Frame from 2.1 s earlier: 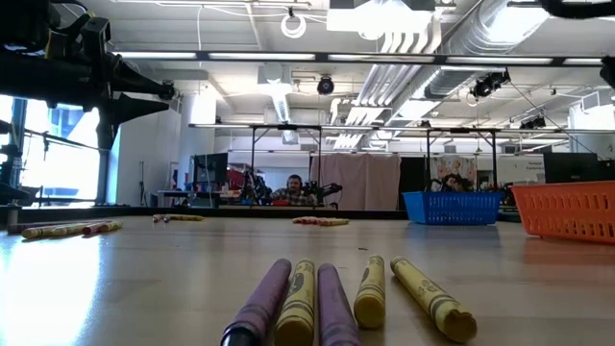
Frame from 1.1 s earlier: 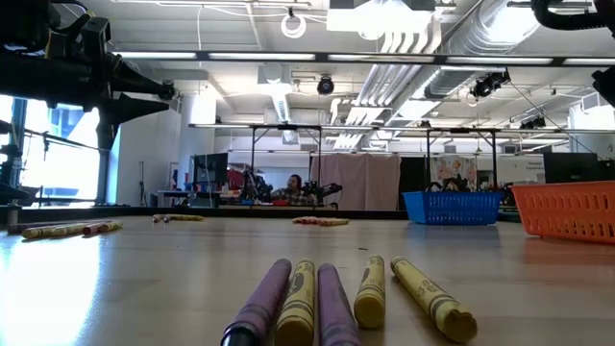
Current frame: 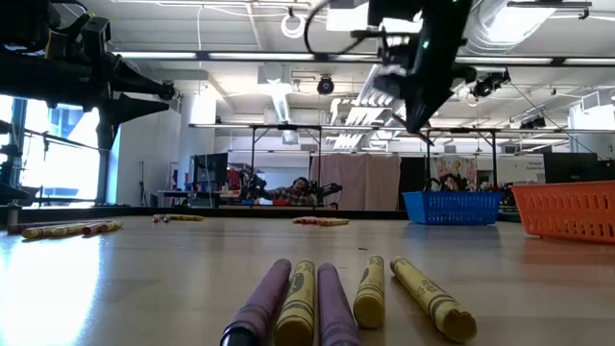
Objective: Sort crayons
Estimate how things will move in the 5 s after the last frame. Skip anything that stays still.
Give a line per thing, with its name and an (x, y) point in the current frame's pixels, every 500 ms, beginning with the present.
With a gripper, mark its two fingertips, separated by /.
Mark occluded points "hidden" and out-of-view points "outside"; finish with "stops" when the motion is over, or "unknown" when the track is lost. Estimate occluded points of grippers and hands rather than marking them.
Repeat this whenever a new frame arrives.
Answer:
purple crayon: (411, 129) (434, 151) (434, 153) (442, 174) (449, 191) hidden hidden hidden hidden hidden hidden
robot's right gripper: (413, 132)/(415, 132) (435, 153)/(436, 152) (433, 151)/(434, 151) (441, 172)/(442, 172) (445, 188)/(447, 187) (431, 176)/(437, 174) (343, 134)/(344, 133) (332, 185)/(331, 182) (336, 200)/(335, 197) (335, 210)/(334, 208) (334, 211)/(331, 208)

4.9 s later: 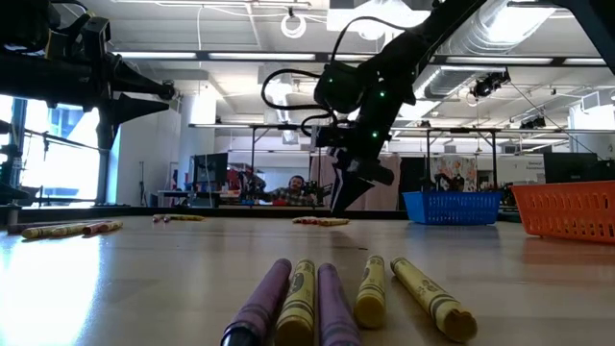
yellow crayon: (333, 223) (333, 223) (341, 223) (348, 223) (355, 223) (363, 223) (416, 185) (488, 131) hidden hidden hidden
robot's right gripper: (334, 211)/(331, 208) (335, 215)/(330, 211) (332, 225)/(328, 222) (345, 223)/(341, 221) (353, 236)/(351, 236) (352, 235)/(353, 236) (373, 191)/(373, 192) (485, 138)/(486, 138) (611, 164)/(611, 165) (584, 155)/(585, 157) (365, 93)/(365, 96)

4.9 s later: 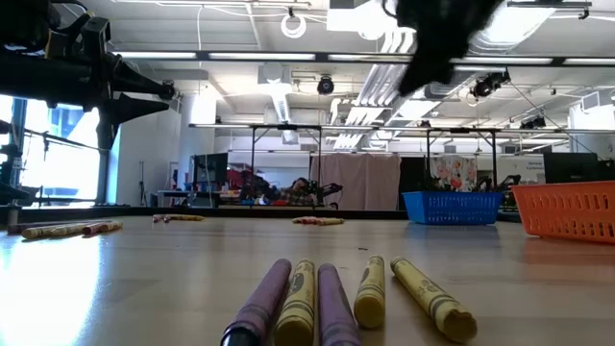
robot's right gripper: (397, 91)/(398, 95) (322, 166)/(321, 164) (337, 193)/(334, 192) (344, 215)/(339, 214) (334, 214)/(330, 213) (331, 214)/(327, 213) (332, 220)/(328, 219) (337, 222)/(333, 221) (321, 197)/(318, 197) (328, 210)/(325, 210) (338, 211)/(334, 211)

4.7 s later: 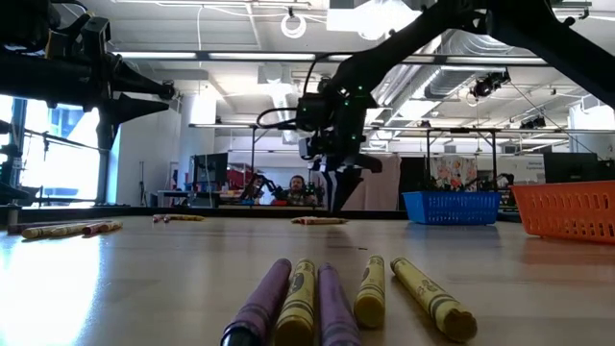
yellow crayon: (326, 222) (326, 222) (326, 222) (330, 222) (337, 222) (380, 192) (447, 143) (516, 118) (579, 177) hidden hidden
robot's right gripper: (333, 211)/(330, 210) (337, 210)/(334, 210) (337, 216)/(334, 216) (349, 222)/(346, 223) (347, 223)/(347, 223) (378, 187)/(378, 187) (464, 103)/(464, 103) (547, 120)/(547, 120) outside (576, 169)/(579, 172) (398, 85)/(402, 88)

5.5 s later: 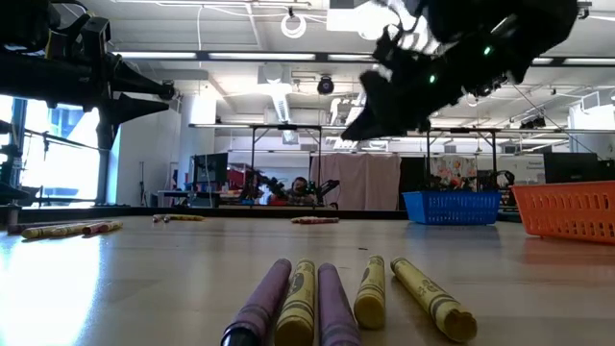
robot's right gripper: (343, 138)/(348, 140) (335, 160)/(338, 158) (337, 196)/(334, 191) (340, 213)/(334, 209) (337, 219)/(331, 216) (341, 217)/(334, 216) (339, 214)/(332, 214) (340, 214)/(333, 213) (345, 215)/(337, 214) (344, 217)/(336, 216) (352, 221)/(345, 221)

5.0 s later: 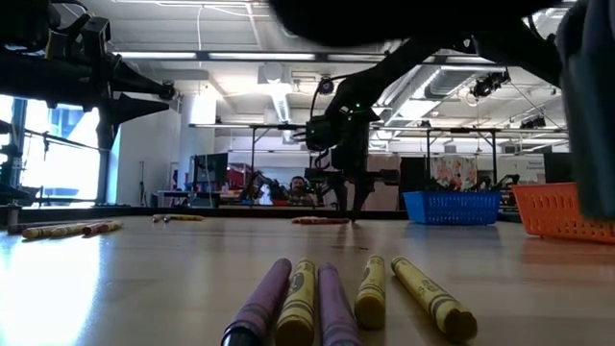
robot's right gripper: (352, 221)/(345, 221) (350, 224)/(349, 224) (353, 218)/(351, 218) (346, 216)/(344, 216) (334, 202)/(332, 202) (325, 214)/(321, 213) (328, 213)/(324, 214) (337, 214)/(331, 214) (344, 214)/(335, 214) (347, 215)/(337, 215) (336, 215)/(329, 214)

